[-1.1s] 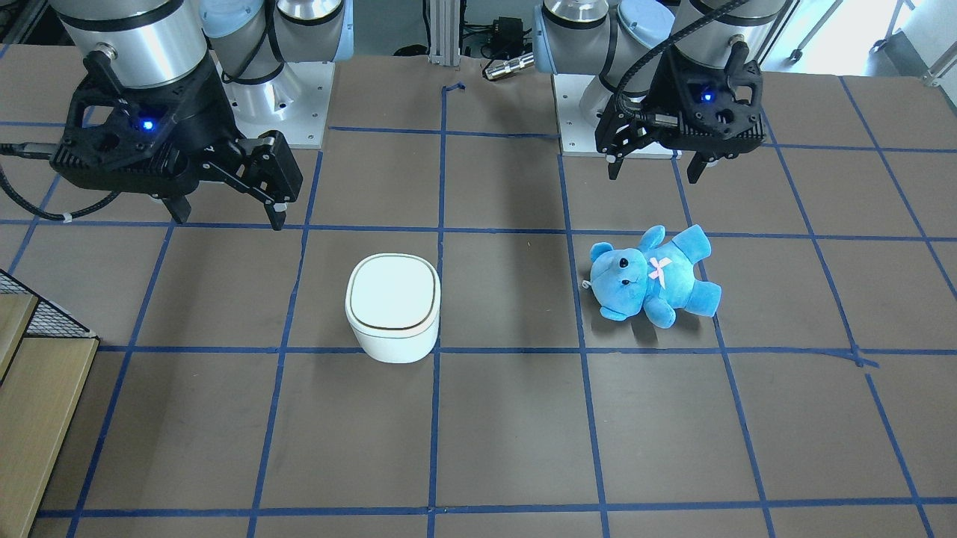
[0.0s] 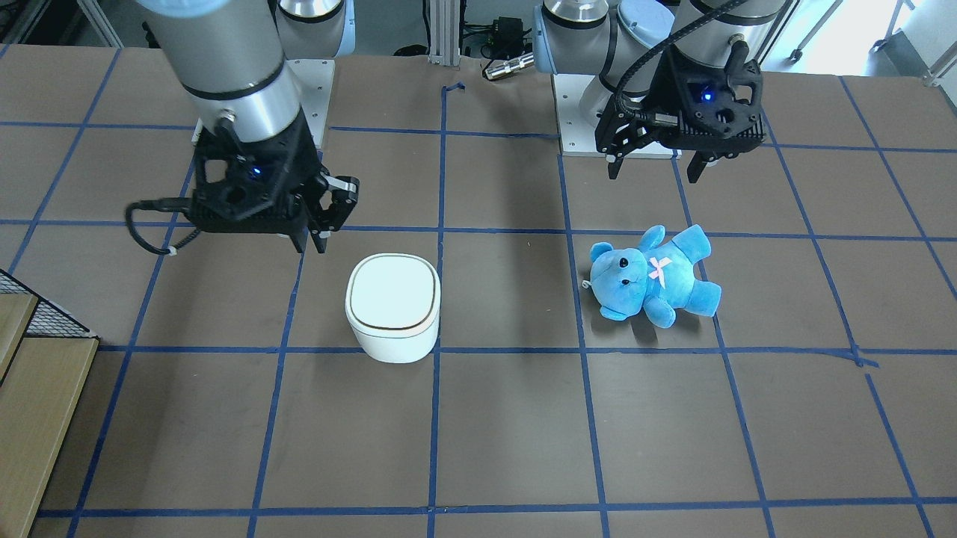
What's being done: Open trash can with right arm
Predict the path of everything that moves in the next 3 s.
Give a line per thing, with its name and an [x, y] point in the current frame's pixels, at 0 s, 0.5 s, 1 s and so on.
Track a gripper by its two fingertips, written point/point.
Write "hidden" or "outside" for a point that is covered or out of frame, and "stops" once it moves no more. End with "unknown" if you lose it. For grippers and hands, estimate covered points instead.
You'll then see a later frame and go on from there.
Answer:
white trash can lid: [393, 290] [393, 291] [395, 290] [402, 285] [409, 281] stops
robot's right gripper: [322, 244]/[292, 244] [358, 282]/[358, 282] [363, 284]/[363, 284] [364, 282]/[363, 282] [354, 247]/[335, 245] [319, 216]/[246, 207] [273, 201]/[189, 194]

